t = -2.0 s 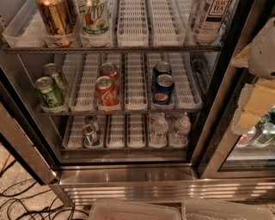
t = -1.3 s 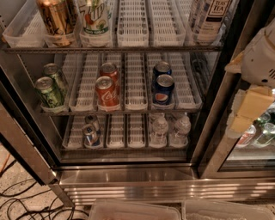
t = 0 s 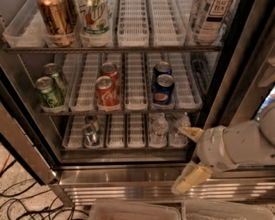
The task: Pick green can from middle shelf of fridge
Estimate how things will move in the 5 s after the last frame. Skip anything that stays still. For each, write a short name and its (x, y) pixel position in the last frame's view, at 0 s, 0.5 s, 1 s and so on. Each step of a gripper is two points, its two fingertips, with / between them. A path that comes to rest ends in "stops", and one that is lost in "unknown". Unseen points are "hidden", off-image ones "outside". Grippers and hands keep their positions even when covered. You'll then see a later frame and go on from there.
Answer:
robot gripper: (178, 129)/(174, 191) (177, 125)/(168, 186) (175, 121)/(161, 180) (173, 117)/(154, 171) (171, 110)/(146, 154) (169, 105)/(138, 143) (165, 104)/(130, 145) (148, 109)/(111, 159) (133, 112)/(98, 161) (122, 114)/(87, 160) (123, 113)/(86, 157)

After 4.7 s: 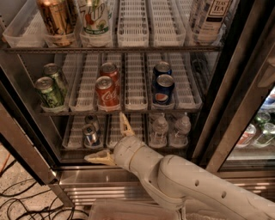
robot gripper: (121, 113)/(85, 158) (123, 113)/(87, 157) (113, 118)/(72, 162) (97, 124)/(50, 170) (80, 130)/(30, 179) (84, 124)/(33, 172) (87, 117)/(35, 165) (90, 113)/(37, 160) (91, 113)/(38, 157) (87, 109)/(36, 152) (86, 102)/(36, 144)

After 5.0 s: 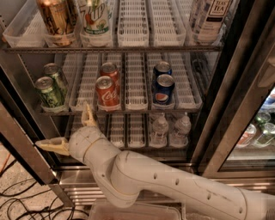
robot gripper: (86, 102)/(36, 144) (78, 102)/(39, 134) (71, 102)/(42, 125) (66, 101)/(41, 122) (67, 95)/(38, 121) (66, 89)/(37, 115) (62, 86)/(35, 110) (60, 84)/(34, 105) (59, 84)/(36, 103) stops

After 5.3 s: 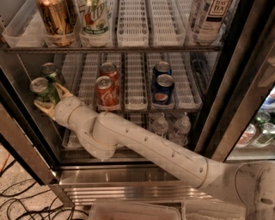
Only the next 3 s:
green soda can: (46, 94) (33, 91) (24, 95) (37, 112) (49, 129) (61, 137) (70, 140)
robot gripper: (55, 84)/(34, 101) (43, 80)/(22, 101) (32, 84)/(12, 109) (44, 100)/(23, 126) (57, 116)/(34, 144) (70, 126)/(47, 154) (82, 131)/(58, 157)

